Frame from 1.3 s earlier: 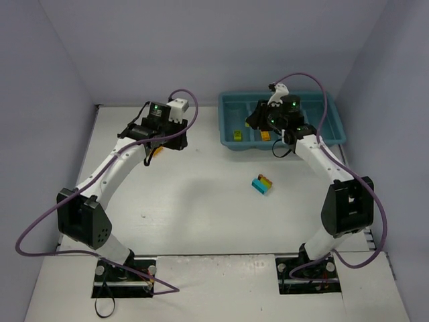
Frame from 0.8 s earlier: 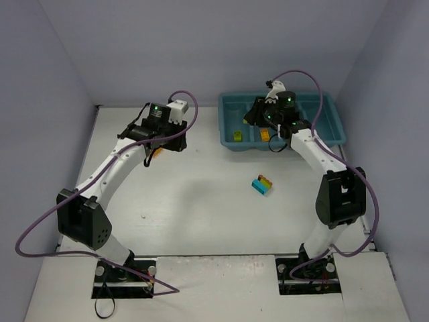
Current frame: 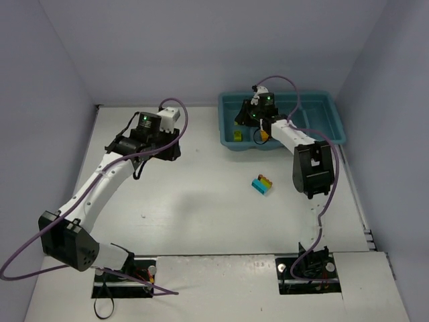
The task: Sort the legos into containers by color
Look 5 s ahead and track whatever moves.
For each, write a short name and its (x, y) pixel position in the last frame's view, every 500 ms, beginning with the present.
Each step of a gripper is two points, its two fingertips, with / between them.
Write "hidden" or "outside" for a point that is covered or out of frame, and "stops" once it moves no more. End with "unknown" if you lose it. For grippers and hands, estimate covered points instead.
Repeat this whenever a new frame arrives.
small lime green brick: (237, 122) hidden hidden hidden hidden hidden hidden hidden (235, 111) stops
small teal brick: hidden hidden hidden (194, 138) (199, 141) hidden hidden (204, 134) (270, 114) hidden hidden
robot's left gripper: (173, 152)/(178, 153) (175, 154)/(180, 155) (184, 148)/(189, 150) (192, 140)/(196, 143) (197, 143)/(201, 146) (200, 141)/(203, 145) (198, 141)/(202, 145) (194, 133)/(207, 146) (185, 145)/(201, 156) (171, 161)/(189, 167) (171, 164)/(189, 169)
robot's right gripper: (236, 119)/(240, 119) (231, 109)/(242, 110) (228, 114)/(236, 114) (209, 130)/(215, 127) (203, 136)/(209, 134) (198, 139)/(204, 138) (199, 139)/(200, 139) (205, 135)/(206, 135) (268, 111)/(270, 111) (314, 103)/(315, 104) (312, 108)/(319, 112)

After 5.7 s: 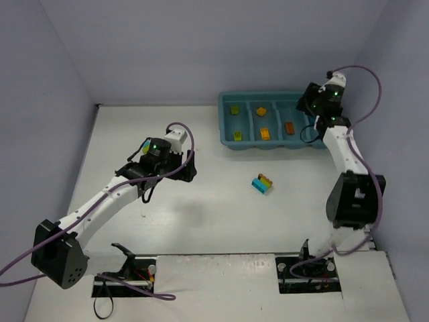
long teal brick: (259, 187) (259, 187) (259, 187) (259, 187) (257, 187) (247, 180) (234, 172) (221, 165) (219, 162) stops
lime green brick: (265, 184) (265, 184) (265, 184) (265, 184) (264, 185) (254, 180) (241, 173) (228, 167) (225, 164) stops
flat brown brick: (265, 180) (265, 180) (265, 180) (265, 180) (265, 181) (257, 176) (244, 170) (232, 164) (228, 162) stops
robot's left gripper: (178, 168)/(195, 172) (182, 171)/(198, 175) (185, 173)/(201, 178) (186, 173)/(202, 178) (186, 173)/(202, 179) (188, 174)/(204, 180) (205, 167)/(220, 169) (211, 161)/(227, 163) (215, 164)/(224, 164) (217, 165)/(223, 165) (218, 164)/(223, 165)
robot's right gripper: (298, 102)/(308, 106) (262, 153)/(269, 153) (255, 175)/(262, 174) (257, 176)/(261, 175) (257, 178)/(261, 177) (255, 176)/(256, 176) (233, 158)/(234, 158) (225, 156)/(226, 156) stops

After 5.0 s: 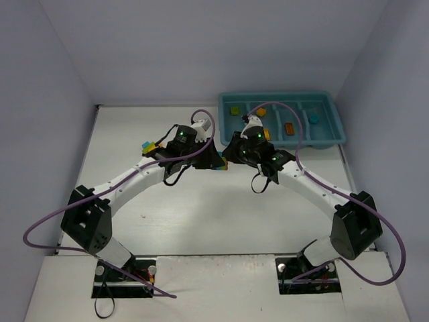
long teal brick: (219, 161) (217, 163) (213, 167) (211, 168) (213, 165) (214, 162) (215, 159) (212, 155) (213, 151) (214, 150) (215, 147)
lime green brick: (224, 164) (221, 166) (217, 170) (215, 171) (217, 169) (219, 166) (220, 163) (217, 158) (218, 155) (219, 153) (222, 148)
flat brown brick: (227, 161) (237, 154) (269, 130) (286, 118) hidden hidden hidden hidden hidden hidden hidden
robot's left gripper: (219, 164)/(223, 164) (217, 167)/(222, 168) (214, 169)/(218, 170) (208, 172)/(213, 173) (208, 171)/(212, 172) (211, 166)/(215, 167) (218, 162)/(221, 164) (215, 158)/(218, 160) (216, 154)/(218, 156) (217, 154)/(219, 156) (219, 149)/(221, 151)
robot's right gripper: (223, 154)/(224, 154) (231, 150)/(233, 151) (262, 129)/(264, 130) (286, 108)/(287, 108) (281, 108)/(289, 109) (267, 109)/(274, 110) (225, 147)/(229, 146) (224, 151)/(226, 148) (219, 157)/(220, 153) stops

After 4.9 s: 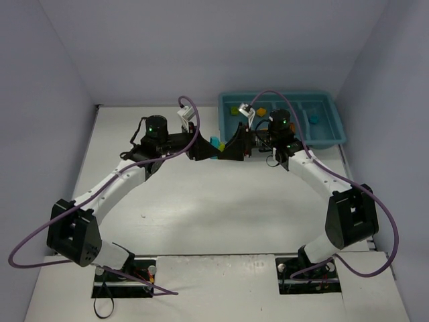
long teal brick: (214, 148) (215, 145) (214, 146) (214, 146) (214, 146) (213, 148) (208, 145) (198, 154) (192, 161) (192, 161) (197, 161)
lime green brick: (221, 149) (223, 147) (221, 148) (221, 148) (221, 148) (221, 149) (229, 144) (234, 112) (234, 123) stops
robot's left gripper: (218, 150)/(220, 152) (220, 148)/(222, 149) (216, 145)/(219, 148) (214, 144)/(218, 147) (215, 144)/(217, 146) (214, 147)/(216, 148) (210, 143)/(212, 144) (198, 153)/(201, 154) (192, 160)/(195, 161) (191, 160)/(195, 162) (198, 159)/(201, 163)
robot's right gripper: (218, 157)/(218, 154) (218, 157)/(219, 154) (219, 156)/(219, 154) (219, 156)/(219, 154) (219, 157)/(219, 155) (220, 158)/(220, 156) (227, 152)/(227, 151) (231, 117)/(236, 117) (231, 116)/(239, 117) (226, 117)/(236, 117) (200, 129)/(209, 127)

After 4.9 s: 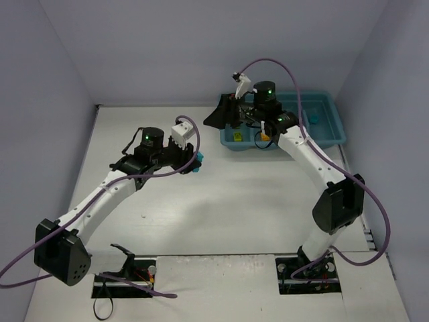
long teal brick: (197, 162) (197, 159) (197, 159) (206, 153) (246, 140) (302, 124) (315, 121) (315, 123) hidden hidden hidden
robot's left gripper: (196, 160)/(200, 163) (195, 153)/(198, 157) (196, 153)/(199, 157) (193, 152)/(202, 161) (183, 154)/(199, 164) (168, 164)/(187, 170) (161, 170)/(180, 171) (145, 147)/(165, 146) (147, 151)/(165, 151) (141, 145)/(156, 144) (145, 142)/(158, 140)
robot's right gripper: (204, 122)/(213, 120) (196, 148)/(204, 147) (194, 151)/(199, 150) (198, 153)/(200, 153) (269, 118)/(272, 119) (321, 96)/(324, 98) (312, 103)/(320, 109) (312, 86)/(325, 94) (275, 108)/(288, 113) (270, 127)/(282, 132) (268, 134)/(280, 139)

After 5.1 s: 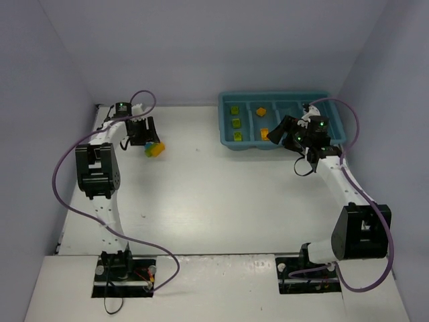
yellow, green and teal brick stack: (154, 149) (161, 155) (163, 155) (163, 154) (163, 154) (163, 154) (163, 154) (164, 154) (169, 152) (187, 152) (193, 156)
robot's left gripper: (149, 145)/(160, 142) (158, 162)/(166, 158) (156, 157)/(167, 155) (154, 159)/(166, 159) (153, 153)/(170, 154) (154, 151)/(171, 153) (158, 152)/(172, 153) (159, 154)/(169, 155) (166, 148)/(177, 152) (190, 151)/(198, 161) (189, 151)/(197, 163)
robot's right gripper: (267, 136)/(279, 141) (266, 137)/(278, 142) (264, 138)/(276, 142) (264, 139)/(276, 143) (263, 139)/(275, 143) (263, 140)/(275, 144) (263, 140)/(275, 144) (263, 140)/(275, 144) (251, 138)/(261, 140) (208, 142)/(218, 143) (192, 155)/(201, 155)

